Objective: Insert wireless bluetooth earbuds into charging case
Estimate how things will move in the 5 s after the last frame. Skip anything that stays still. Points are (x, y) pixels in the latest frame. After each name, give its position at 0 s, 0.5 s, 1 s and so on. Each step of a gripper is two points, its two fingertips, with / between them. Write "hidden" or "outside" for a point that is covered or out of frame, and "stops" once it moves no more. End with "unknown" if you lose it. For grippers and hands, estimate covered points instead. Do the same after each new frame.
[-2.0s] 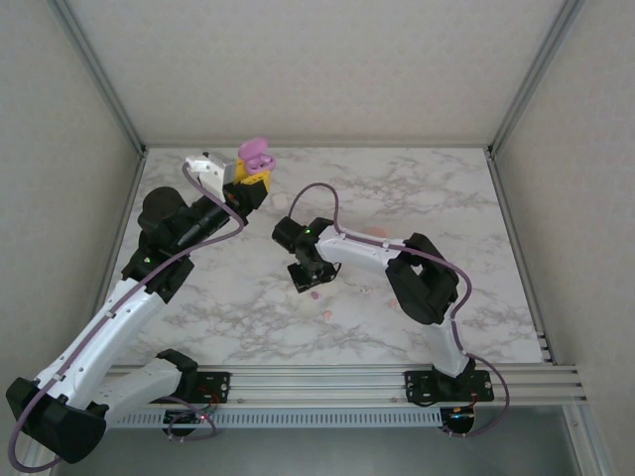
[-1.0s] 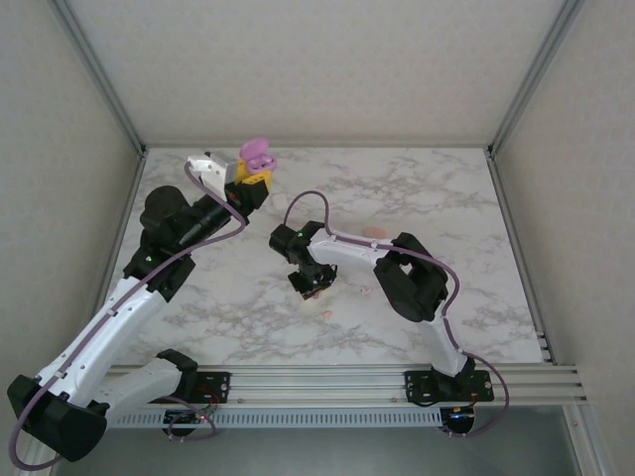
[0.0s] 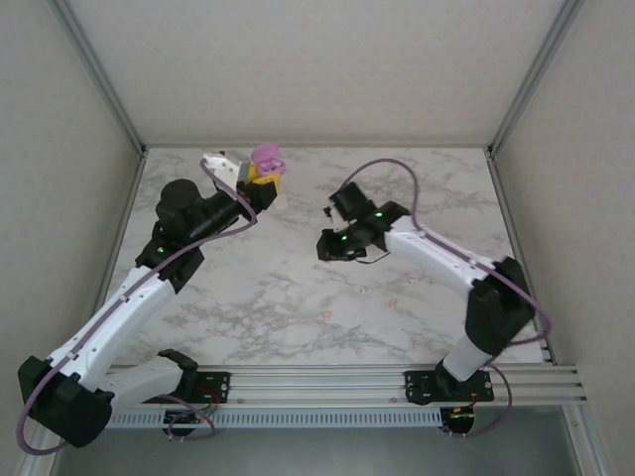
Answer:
purple charging case: (268, 161) (285, 171) (299, 181) (303, 185) (295, 183) (283, 183) (274, 185) stops
purple earbud: hidden (334, 215) (322, 204) (314, 196) (350, 390) (352, 388) (352, 387) (352, 387) hidden hidden hidden
robot's left gripper: (267, 165)/(278, 173) (285, 177)/(294, 185) (301, 188)/(308, 198) (307, 191)/(314, 203) (294, 187)/(303, 196) (281, 188)/(292, 195) (271, 189)/(282, 197) stops
robot's right gripper: (320, 253)/(326, 253) (335, 210)/(339, 212) (323, 191)/(326, 193) (310, 183)/(312, 185) (354, 217)/(361, 219) (355, 302)/(368, 303) (339, 377)/(358, 372) (339, 387)/(354, 383) (344, 388)/(353, 386) (341, 356)/(348, 355) (342, 294)/(348, 294)

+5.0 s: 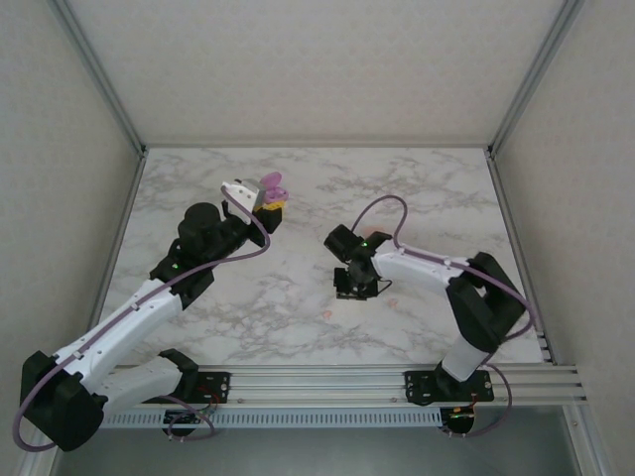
purple earbud: hidden hidden hidden (322, 283) (317, 288) (311, 293) (308, 297) (310, 298) (316, 302) (316, 305) (304, 317)
robot's right gripper: (342, 295)/(348, 295) (331, 290)/(340, 289) (315, 287)/(326, 287) (317, 263)/(329, 263) (315, 274)/(326, 273) (305, 287)/(313, 286) (293, 292)/(302, 289) (294, 292)/(304, 288) (307, 305)/(317, 302) (306, 305)/(316, 302) (298, 296)/(308, 293)

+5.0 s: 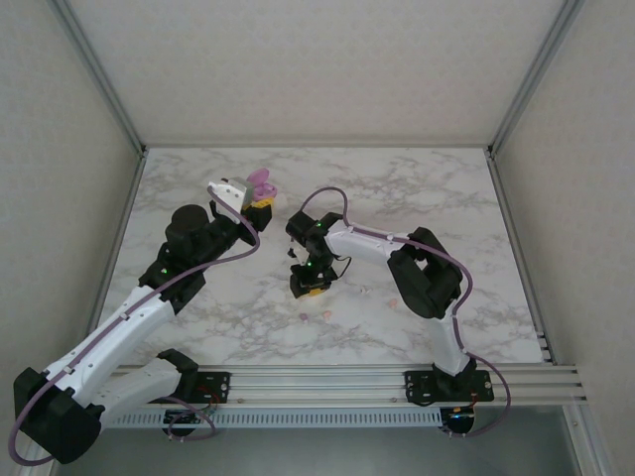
purple charging case: (261, 184) (260, 184) (260, 184) (260, 184) (260, 184) (260, 184) (261, 184) (261, 184) (262, 184) (282, 189) (302, 194)
robot's left gripper: (259, 189)/(270, 196) (258, 189)/(270, 196) (257, 189)/(269, 196) (257, 189)/(269, 196) (257, 189)/(269, 196) (257, 189)/(269, 196) (258, 189)/(270, 196) (258, 189)/(270, 196) (259, 190)/(271, 197) (278, 193)/(288, 201) (301, 197)/(310, 208)
robot's right gripper: (298, 296)/(308, 293) (295, 307)/(306, 303) (290, 317)/(300, 313) (288, 319)/(297, 316) (290, 320)/(297, 318) (291, 320)/(297, 317) (294, 318)/(302, 315) (294, 320)/(302, 317) (297, 313)/(303, 311) (334, 242)/(340, 242) (334, 203)/(339, 204)

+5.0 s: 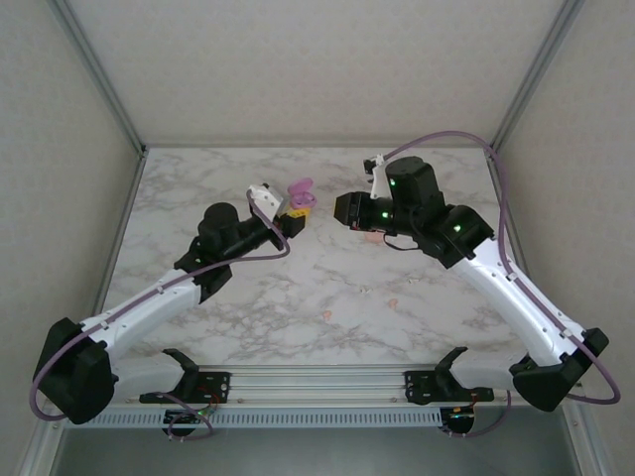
robot's right gripper: (334, 204)/(339, 204) (312, 195)/(317, 196) (300, 200)/(305, 200) (302, 199)/(308, 199) (304, 198)/(310, 199) (300, 198)/(306, 199) (300, 198)/(306, 198) (300, 199)/(308, 199) (300, 201)/(311, 201) (315, 185)/(330, 185) (309, 162)/(325, 164)

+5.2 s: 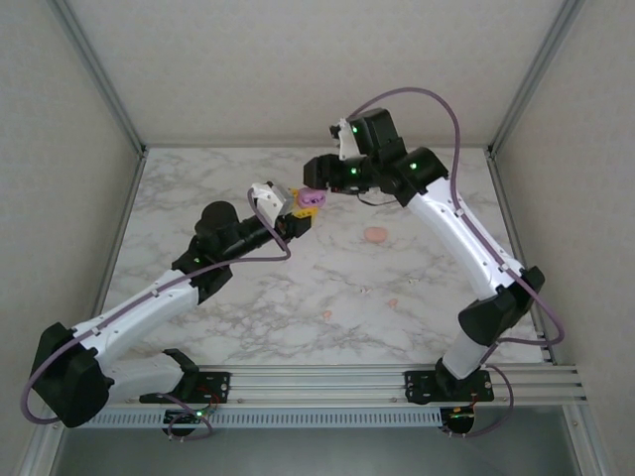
purple charging case: (312, 195) (313, 191) (314, 186) (320, 199) (327, 215) (330, 220) (334, 223) stops
robot's left gripper: (309, 195)/(317, 206) (313, 185)/(321, 197) (317, 182)/(324, 194) (310, 179)/(327, 205) (249, 186)/(283, 203) (220, 187)/(258, 193) (222, 190)/(260, 194) (233, 185)/(269, 191) stops
robot's right gripper: (305, 175)/(322, 177) (321, 181)/(331, 190) (317, 179)/(319, 185) (327, 187)/(329, 193) (329, 211)/(334, 216) (327, 212)/(332, 216) (333, 217)/(349, 224) (370, 208)/(388, 214) (362, 224)/(377, 228) (357, 236)/(376, 236) (357, 241)/(374, 237)

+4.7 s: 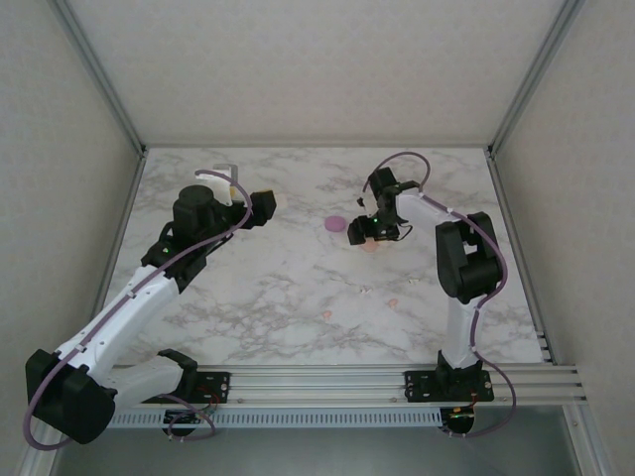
peach charging case: (369, 243) (369, 244) (370, 243) (370, 243) hidden (338, 208) (338, 208) (338, 207) (334, 199) (335, 193) (335, 190)
robot's left gripper: (236, 185)/(271, 191) (236, 185)/(271, 191) (239, 185)/(273, 190) (243, 185)/(277, 189) (252, 185)/(282, 186) (295, 188)/(314, 186) (325, 197)/(338, 199) (331, 204)/(339, 205) (331, 197)/(334, 197) (329, 189)/(332, 188) (330, 189)/(332, 188)
robot's right gripper: (355, 240)/(375, 237) (358, 243)/(373, 238) (360, 245)/(372, 241) (360, 245)/(372, 241) (351, 237)/(361, 231) (331, 215)/(340, 204) (330, 215)/(338, 204) (328, 213)/(337, 202) (340, 218)/(353, 201) (336, 209)/(347, 190) (334, 201)/(343, 185)

